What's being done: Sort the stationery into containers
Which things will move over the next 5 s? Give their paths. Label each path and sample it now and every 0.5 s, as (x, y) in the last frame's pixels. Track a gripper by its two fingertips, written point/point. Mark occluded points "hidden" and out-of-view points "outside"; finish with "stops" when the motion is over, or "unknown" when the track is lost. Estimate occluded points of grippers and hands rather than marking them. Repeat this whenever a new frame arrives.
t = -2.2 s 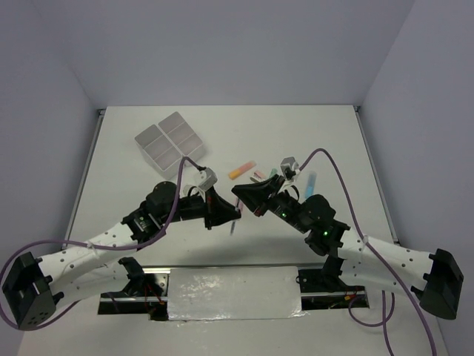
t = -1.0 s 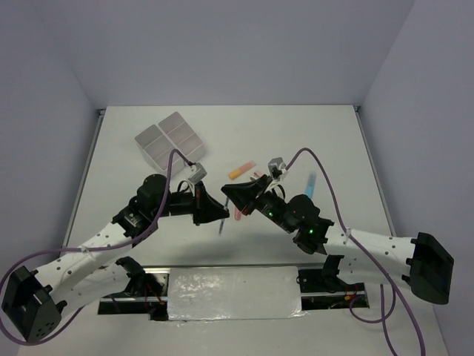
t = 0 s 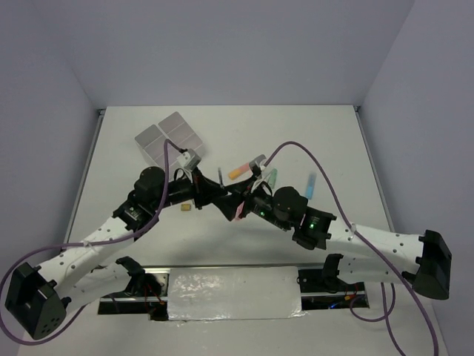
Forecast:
thin blue pen: (221, 185) (179, 123) hidden hidden hidden hidden hidden hidden hidden hidden hidden
clear tape roll: hidden (190, 192) (190, 192) (190, 192) (190, 192) (190, 192) (190, 192) (190, 192) (190, 192) (191, 192) (204, 195)
robot's left gripper: (226, 189)/(227, 189) (171, 114)/(171, 114) (132, 117)/(132, 117) (137, 128)/(137, 127) (137, 133)/(138, 132) (131, 140)/(148, 124) (127, 136)/(148, 120) (125, 185)/(150, 177) (126, 184)/(151, 177) (126, 183)/(152, 177) (159, 185)/(179, 180)
robot's right gripper: (212, 198)/(226, 187) (273, 180)/(289, 174) (271, 193)/(289, 186) (262, 199)/(280, 189) (255, 202)/(273, 191) (252, 203)/(270, 192) (235, 211)/(257, 201) (190, 191)/(200, 188) (193, 189)/(204, 187) (196, 190)/(198, 190) (211, 193)/(211, 193)

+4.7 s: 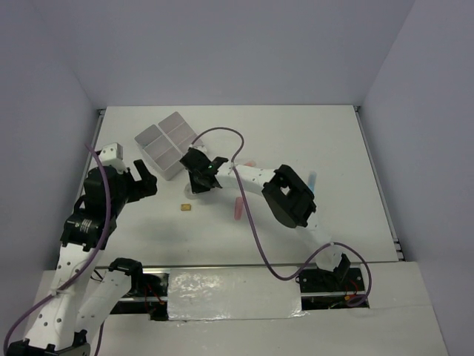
clear tape roll: (192, 192) (200, 188) (199, 184) (199, 183) hidden hidden hidden hidden hidden hidden hidden
robot's left gripper: (130, 183)/(155, 177) (168, 184)/(185, 178) (189, 183)/(198, 180) (195, 179)/(198, 179) (174, 150)/(178, 152) (161, 137)/(165, 140) (161, 141)/(165, 143) (159, 142)/(163, 145) (151, 138)/(170, 152) (106, 115)/(137, 111) (156, 194)/(179, 187)
robot's right gripper: (198, 190)/(198, 190) (208, 186)/(208, 186) (203, 182)/(203, 182) (199, 184)/(210, 182) (244, 179)/(259, 178) (259, 190)/(275, 187) (259, 192)/(276, 189) (259, 193)/(276, 189) (259, 193)/(276, 189) (248, 198)/(268, 195) (249, 195)/(270, 195)

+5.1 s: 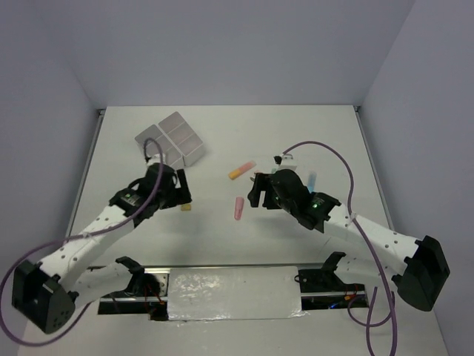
small yellow eraser: (186, 207) (186, 207) hidden hidden hidden hidden (167, 165) (167, 165) hidden hidden (171, 162)
robot's left gripper: (164, 199)/(188, 194) (174, 205)/(194, 202) (176, 205)/(190, 203) (181, 205)/(189, 204) (177, 168)/(185, 164) (160, 155)/(167, 151) (159, 158)/(165, 153) (159, 159)/(171, 150) (166, 150)/(185, 144) (163, 191)/(185, 194) (163, 192)/(185, 195)
robot's right gripper: (249, 195)/(270, 195) (254, 198)/(274, 197) (251, 202)/(271, 200) (249, 203)/(269, 201) (248, 203)/(268, 201) (250, 205)/(269, 202) (248, 206)/(268, 203) (247, 206)/(267, 203) (270, 199)/(290, 203) (272, 196)/(286, 200) (276, 200)/(281, 201)

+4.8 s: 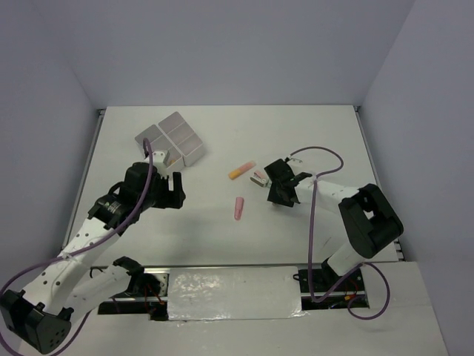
grey-white eraser: (276, 202) hidden (238, 201) (226, 203) (228, 204) (229, 203) (220, 187) hidden hidden hidden hidden
robot's left gripper: (162, 192)/(184, 195) (167, 192)/(189, 195) (206, 196)/(220, 193) (220, 194)/(229, 192) (223, 197)/(228, 196) (227, 200)/(228, 200) (203, 168)/(205, 167) (165, 143)/(167, 142) (162, 148)/(164, 147) (158, 154)/(169, 149) (169, 156)/(190, 148)
robot's right gripper: (274, 199)/(284, 202) (274, 200)/(278, 201) (237, 204)/(241, 202) (226, 209)/(230, 206) (227, 208)/(231, 204) (228, 208)/(232, 204) (239, 205)/(260, 188) (250, 209)/(272, 193) (249, 210)/(271, 194) (248, 211)/(269, 194) (238, 203)/(262, 192)

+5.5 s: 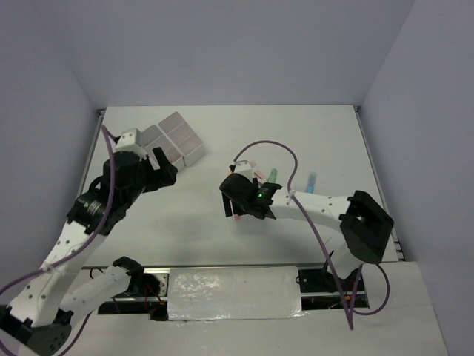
pink highlighter: (238, 208) hidden hidden (218, 206) (219, 206) (210, 179) hidden hidden hidden hidden hidden
robot's left gripper: (151, 173)/(176, 168) (153, 191)/(177, 191) (167, 191)/(189, 190) (202, 195)/(218, 190) (220, 193)/(222, 192) (212, 172)/(215, 172) (162, 115)/(166, 114) (161, 112)/(164, 111) (160, 111)/(163, 110) (153, 116)/(170, 109) (159, 105)/(182, 95)
robot's right gripper: (229, 207)/(248, 203) (232, 213)/(244, 211) (233, 213)/(238, 211) (221, 209)/(226, 206) (218, 211)/(223, 207) (223, 208)/(241, 197) (239, 210)/(257, 199) (238, 215)/(256, 204) (235, 218)/(253, 206) (235, 216)/(253, 205) (273, 181)/(293, 185)

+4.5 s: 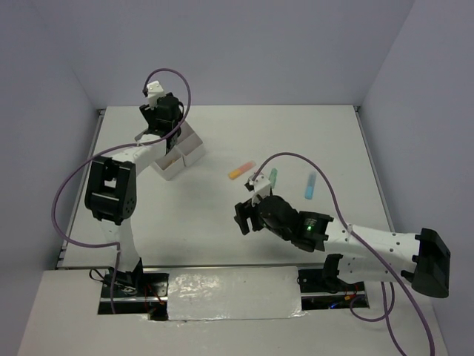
green highlighter: (272, 178) (272, 178) (272, 178) (274, 180) (268, 181) (248, 178) (246, 183) (245, 182) (238, 158) hidden hidden
robot's left gripper: (153, 116)/(170, 109) (159, 105)/(182, 95) (152, 169)/(177, 167) (160, 184)/(183, 185) (168, 183)/(189, 183) (202, 181)/(219, 178) (230, 174)/(242, 171) (243, 175)/(246, 174) (243, 155)/(245, 155) (181, 108)/(184, 108) (167, 103)/(170, 103)
robot's right gripper: (235, 216)/(253, 205) (273, 181)/(293, 185) (272, 174)/(284, 177) (271, 179)/(280, 181) (272, 185)/(279, 186) (249, 184)/(256, 182) (245, 190)/(251, 187) (243, 193)/(250, 189) (242, 193)/(264, 181) (255, 193)/(278, 183) (252, 197)/(274, 186)

